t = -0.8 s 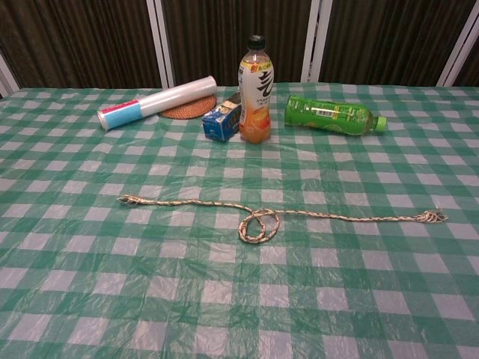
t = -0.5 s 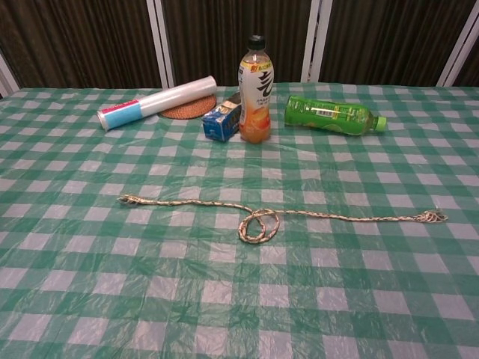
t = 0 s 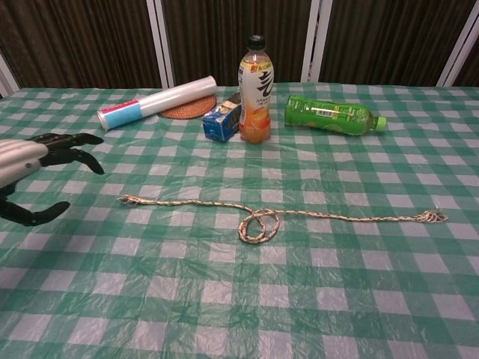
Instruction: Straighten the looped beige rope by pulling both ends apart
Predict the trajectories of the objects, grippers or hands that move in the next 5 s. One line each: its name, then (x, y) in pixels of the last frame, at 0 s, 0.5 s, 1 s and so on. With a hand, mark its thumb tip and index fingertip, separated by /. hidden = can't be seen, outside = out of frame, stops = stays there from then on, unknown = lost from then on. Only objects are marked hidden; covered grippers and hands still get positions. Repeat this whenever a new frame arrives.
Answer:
beige braided rope: (278, 215) (278, 215) (278, 215) (278, 215) (276, 215) (265, 216) (254, 217) (252, 218) (252, 218) (253, 217) (258, 212)
left robot hand: (68, 204)/(102, 173) (124, 202)/(142, 185) (136, 203)/(146, 196) (136, 204)/(141, 200) (129, 200)/(132, 197) (104, 197)/(108, 194) (85, 198)/(88, 194) (83, 198)/(87, 194) (83, 197)/(87, 194) (78, 194)/(82, 191) (53, 181)/(57, 177)
right robot hand: outside outside outside outside outside (478, 211)/(473, 179) (451, 218)/(435, 191) (433, 221)/(420, 204) (425, 222)/(419, 212) (428, 217)/(427, 211) (460, 194)/(457, 188)

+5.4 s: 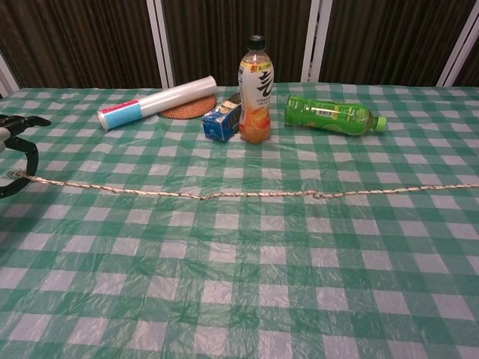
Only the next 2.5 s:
beige braided rope: (266, 193) (273, 197) (275, 218) stops
left robot hand: (27, 179)/(30, 175) (29, 190)/(32, 186) (35, 200)/(41, 195) (37, 203)/(47, 186) (19, 194)/(0, 163) outside

